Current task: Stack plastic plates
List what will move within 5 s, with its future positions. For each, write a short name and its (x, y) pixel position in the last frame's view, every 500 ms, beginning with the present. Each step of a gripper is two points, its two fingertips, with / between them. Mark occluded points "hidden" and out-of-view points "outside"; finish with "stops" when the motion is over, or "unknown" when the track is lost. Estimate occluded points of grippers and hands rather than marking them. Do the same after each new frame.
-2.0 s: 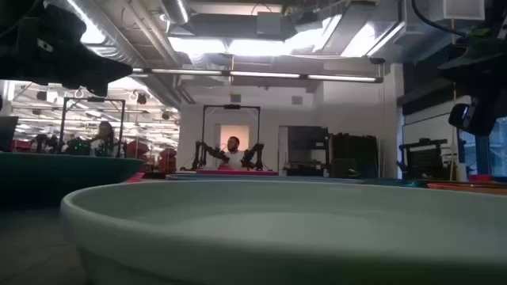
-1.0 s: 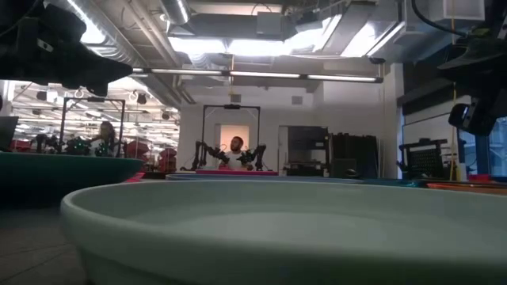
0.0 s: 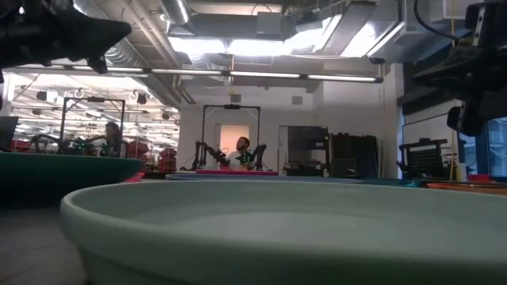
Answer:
dark teal plate: (54, 177) (54, 177) (54, 177) (54, 177) (54, 177) (54, 177) (55, 165) (56, 150) (99, 145) (169, 147) (240, 150)
left gripper: (130, 30)/(129, 26) (136, 37)/(135, 33) (142, 44)/(141, 40) stops
right gripper: (414, 79)/(414, 75) (400, 68)/(400, 64) (386, 57)/(387, 53) (336, 52)/(336, 48) (237, 67)/(237, 63) (150, 119)/(148, 114) (125, 148)/(125, 143) (114, 169)/(118, 164) (142, 169)/(146, 165) (197, 156)/(197, 151) (251, 143)/(248, 138)

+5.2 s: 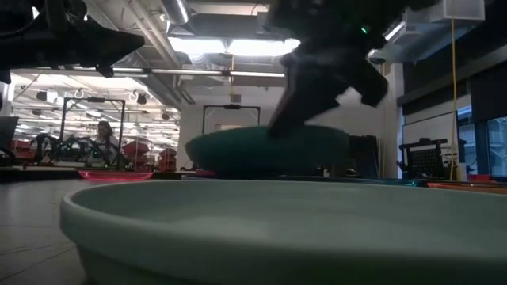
dark teal plate: (268, 150) (272, 165) (273, 170) (273, 170) (273, 170) (276, 170) (285, 170) stops
opaque pink plate: (237, 174) hidden hidden hidden hidden hidden hidden (262, 144) (234, 137) (200, 159) (196, 173)
right gripper: (273, 138)/(269, 133) (275, 147)/(271, 142) (265, 96)/(260, 92) (281, 142)/(270, 142) (291, 174)/(277, 173) (286, 174)/(278, 172) (285, 161)/(281, 160) (284, 121)/(281, 119) (280, 104)/(277, 102) (274, 111)/(271, 108) (245, 133)/(242, 129)

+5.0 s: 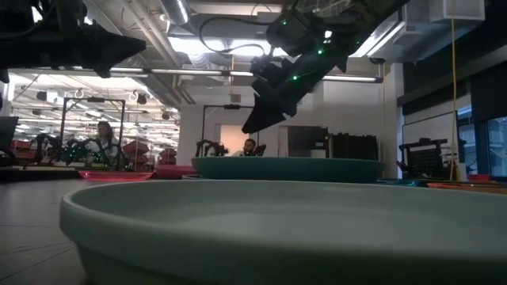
opaque pink plate: (196, 173) (195, 173) (195, 173) (195, 173) (193, 173) (201, 157) (233, 111) (257, 113) (280, 136) (288, 155) (269, 155)
left gripper: (145, 46)/(144, 42) (162, 90)/(163, 87) (172, 146)/(174, 143) (173, 173)/(181, 169) (167, 178)/(179, 175) (179, 157)/(185, 154) (206, 103)/(205, 99) (230, 105)/(228, 101) (245, 121)/(246, 116) (225, 112)/(233, 107) (196, 96)/(204, 91)
right gripper: (246, 133)/(242, 130) (234, 126)/(229, 121) (237, 128)/(232, 123) (244, 139)/(239, 134) (242, 133)/(238, 127) (241, 120)/(237, 114) outside outside outside outside (366, 76)/(358, 69)

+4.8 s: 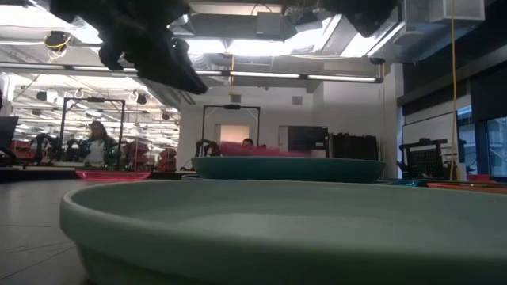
pale green plate: (301, 234) (301, 234) (301, 234) (404, 234) (376, 102) (317, 78) (286, 126) hidden hidden hidden hidden
left gripper: (199, 93)/(206, 89) (191, 100)/(199, 95) (190, 99)/(198, 94) (190, 99)/(198, 94) (190, 99)/(198, 94) (190, 99)/(198, 94) (192, 97)/(200, 92) stops
right gripper: (368, 36)/(360, 32) (363, 155)/(353, 142) (392, 203)/(374, 190) (379, 210)/(373, 198) (346, 95)/(341, 88) (307, 72)/(302, 68) (291, 115)/(287, 111) (294, 132)/(289, 128) (335, 138)/(329, 133) (409, 167)/(402, 161) (483, 196)/(475, 188)

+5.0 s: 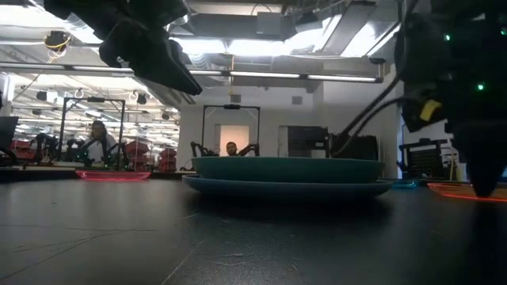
translucent orange plate: (475, 192) (467, 191) (418, 169) (325, 112) (285, 125) hidden hidden hidden hidden hidden hidden
translucent blue plate: (382, 184) (382, 184) (382, 184) (382, 184) (382, 184) (382, 184) (382, 184) (382, 184) (380, 183) (378, 183) (369, 178)
right gripper: (483, 196)/(475, 188) (480, 199)/(477, 192) (432, 154)/(428, 150) (335, 93)/(333, 89) (305, 120)/(300, 116) (311, 155)/(306, 150) (344, 118)/(339, 113) (368, 144)/(361, 140) (375, 171)/(366, 167) (372, 177)/(365, 174) (362, 175)/(358, 172)

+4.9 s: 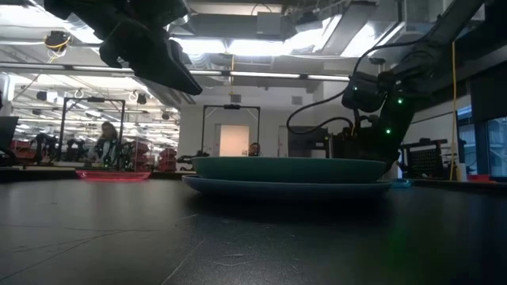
translucent blue plate: (376, 183) (340, 156) (309, 131) (295, 129) (298, 147) hidden hidden hidden hidden hidden hidden
right gripper: (369, 181)/(364, 179) (335, 148)/(331, 144) (315, 115)/(311, 110) (309, 114)/(305, 109) (310, 143)/(305, 139) outside outside outside outside outside outside

